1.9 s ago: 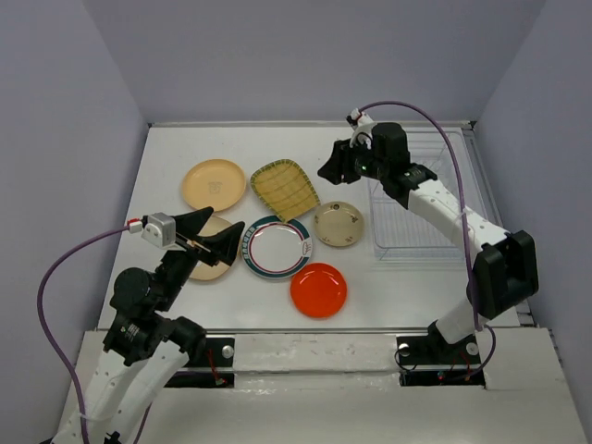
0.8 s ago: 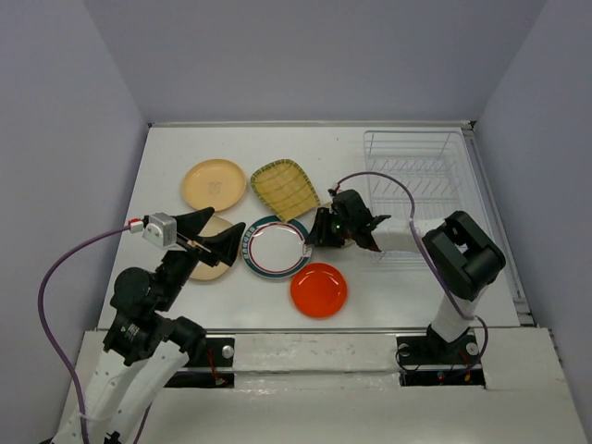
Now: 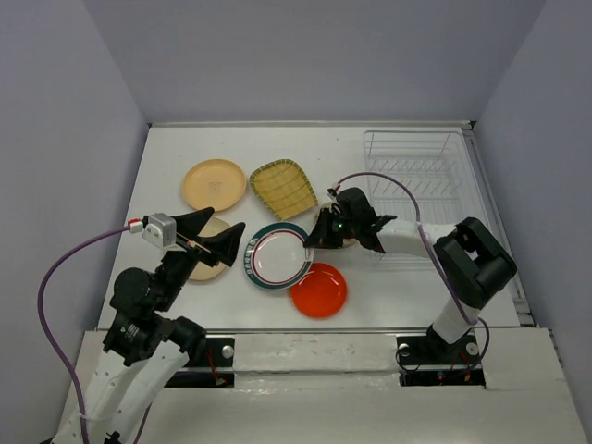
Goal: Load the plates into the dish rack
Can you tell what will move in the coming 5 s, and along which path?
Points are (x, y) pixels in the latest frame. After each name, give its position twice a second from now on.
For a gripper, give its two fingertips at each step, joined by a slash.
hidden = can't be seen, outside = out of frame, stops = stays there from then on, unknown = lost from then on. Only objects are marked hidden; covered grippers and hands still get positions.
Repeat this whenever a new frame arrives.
white plate with green rim: (278, 255) (296, 203) hidden hidden (455, 158) (454, 163) stops
large beige patterned plate: (204, 248) (204, 248) (204, 248) (204, 248) (204, 248) (204, 248) (204, 248) (203, 248) (202, 248) (206, 253) (278, 198)
robot's left gripper: (214, 207)/(243, 221) (211, 208)/(240, 223) (200, 217)/(229, 237) (200, 221)/(227, 244) (200, 222)/(226, 245) (200, 222)/(226, 245) (204, 219)/(231, 240) (182, 212)/(213, 216) (173, 214)/(204, 214) stops
robot's right gripper: (303, 245)/(304, 246) (329, 191)/(330, 191) (478, 131)/(479, 132) (495, 131)/(496, 131) (482, 143)/(483, 142) (469, 152)/(475, 151) (456, 135)/(482, 138) (285, 189)/(301, 187) (230, 245)/(243, 247) (224, 248)/(224, 248) (274, 221)/(274, 220)

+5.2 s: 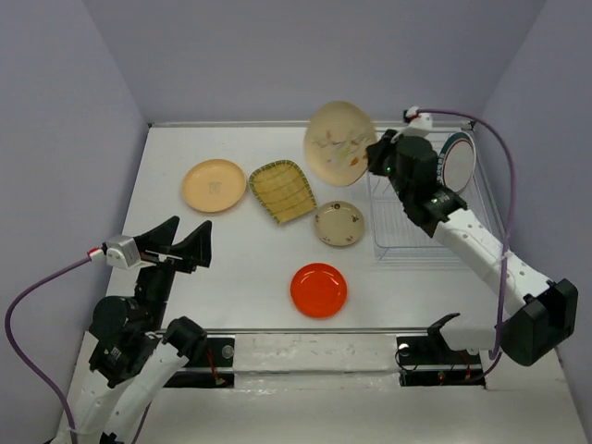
large beige patterned plate: (340, 143) (430, 125) hidden (446, 165) stops
red-orange plate: (318, 290) (318, 290) (318, 290) (318, 290) (318, 290) (318, 290) (325, 296) (325, 262) (325, 240) hidden hidden
robot's left gripper: (178, 215)/(208, 219) (175, 217)/(205, 224) (177, 218)/(207, 225) (178, 218)/(207, 225) (250, 223)/(276, 230) (284, 287)/(293, 288) (301, 287)/(301, 287) (297, 254)/(297, 254) (274, 233)/(299, 242) (250, 228)/(279, 240) (246, 228)/(274, 241)
robot's right gripper: (366, 147)/(366, 147) (457, 123)/(458, 123) (476, 134)/(477, 134) (462, 157)/(463, 157) (447, 141)/(477, 147) (377, 180)/(399, 182) (349, 217)/(367, 216) (324, 249)/(337, 239) (332, 231)/(333, 230) (440, 143)/(442, 144) (448, 152)/(449, 151)

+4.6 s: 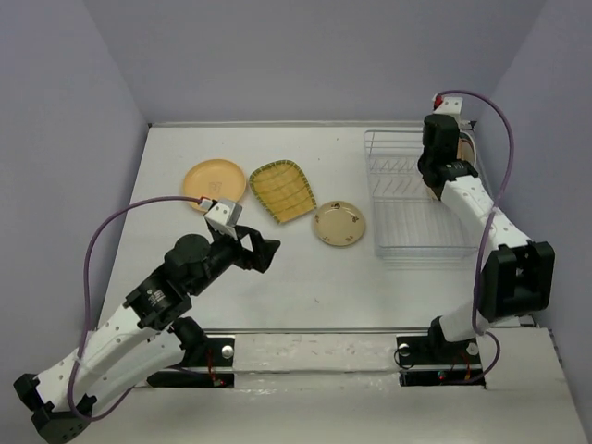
small cream plate: (339, 224) (339, 224) (339, 224) (339, 224) (339, 224) (337, 226) (324, 234) (317, 221) (369, 170) hidden hidden
robot's left gripper: (250, 228)/(279, 241) (247, 228)/(275, 242) (262, 235)/(289, 247) (292, 232)/(315, 233) (303, 226)/(321, 224) (316, 225)/(317, 225) (297, 236)/(297, 236) (278, 229)/(282, 229) (252, 218)/(278, 225) (242, 222)/(270, 232) (239, 222)/(267, 231)
robot's right gripper: (447, 147)/(449, 147) (449, 152)/(451, 152) (432, 161)/(454, 161) (405, 144)/(433, 149) (348, 192)/(369, 191) (336, 198)/(355, 196) (327, 216)/(349, 208) (322, 236)/(323, 235) (384, 161)/(385, 161) (440, 149)/(441, 149) (442, 157)/(443, 157)

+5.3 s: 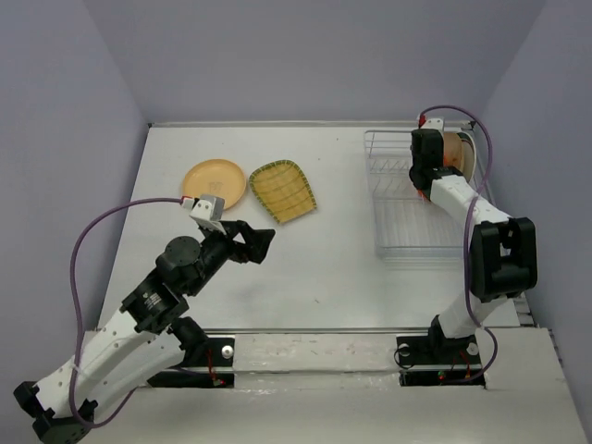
round yellow plate: (214, 185) (214, 185) (214, 185) (214, 184) (217, 175) (208, 151) (258, 185) (318, 261) (328, 273) stops
robot's left gripper: (245, 222)/(274, 230) (264, 214)/(292, 213) (219, 218)/(235, 198) (202, 217)/(212, 197) (199, 201)/(199, 201) (177, 167)/(177, 167) (216, 188)/(216, 188) (245, 197)/(245, 197) (279, 242)/(290, 241) (300, 270)/(309, 271) (292, 245)/(292, 245)
robot's right gripper: (432, 167)/(437, 167) (407, 159)/(431, 162) (350, 192)/(369, 191) (331, 208)/(347, 204) (333, 207)/(350, 203) (305, 202)/(322, 196) (289, 171)/(305, 164) (288, 181)/(305, 178) (309, 207)/(328, 203) (321, 199)/(341, 194) (322, 219)/(344, 207)

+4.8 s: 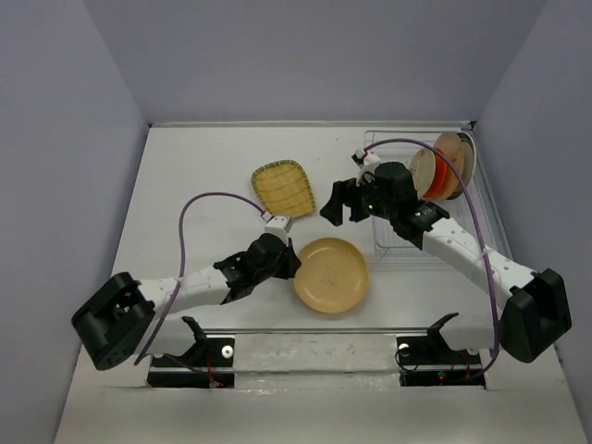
round yellow plate: (331, 275) (318, 259) (322, 224) hidden hidden (415, 166) stops
woven bamboo plate: (283, 191) (283, 191) (283, 191) (283, 191) (283, 191) (283, 191) (283, 191) (283, 191) (287, 201) (294, 217) (300, 229)
robot's left gripper: (299, 261)/(299, 261) (283, 241)/(283, 241) (237, 212)/(266, 217) (229, 220)/(260, 228) (225, 220)/(255, 229) (229, 219)/(260, 224) (232, 216)/(262, 215) (250, 206)/(271, 198) (255, 197)/(270, 189) (269, 204)/(269, 204) (271, 212)/(271, 212)
robot's right gripper: (320, 212)/(342, 203) (323, 230)/(330, 224) (360, 177)/(362, 177) (435, 122)/(438, 122) (439, 134)/(442, 133) (417, 154)/(435, 151) (401, 145)/(433, 150) (325, 200)/(349, 198) (319, 213)/(340, 206) (314, 213)/(336, 206) (322, 199)/(348, 194)

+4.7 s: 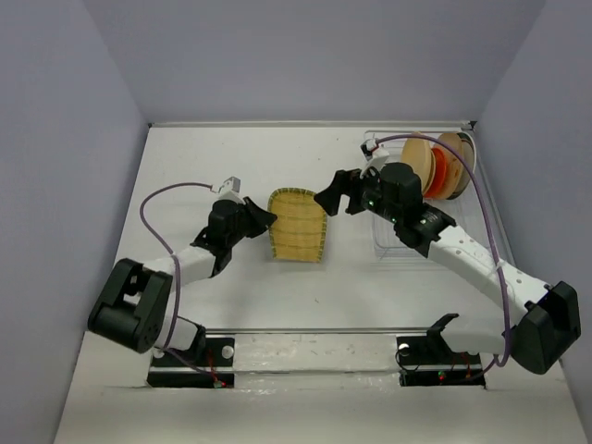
woven bamboo plate: (298, 225) (301, 231) (304, 238) (340, 203) (389, 156) (401, 147) (395, 151) (389, 155) stops
robot's left gripper: (274, 214)/(274, 214) (274, 211)/(275, 211) (280, 215)/(285, 215) (249, 194)/(273, 203) (235, 211)/(262, 219) (235, 211)/(262, 220) (236, 212)/(263, 221) (236, 212)/(263, 221) (237, 212)/(264, 221) (232, 211)/(260, 218) (221, 197)/(250, 206)
robot's right gripper: (314, 196)/(338, 189) (320, 205)/(343, 197) (320, 219)/(323, 217) (362, 162)/(363, 162) (426, 133)/(428, 133) (431, 138)/(433, 139) (418, 149)/(420, 150) (409, 155)/(411, 156) (392, 166)/(411, 175) (387, 137)/(420, 149) (445, 166)/(476, 168)

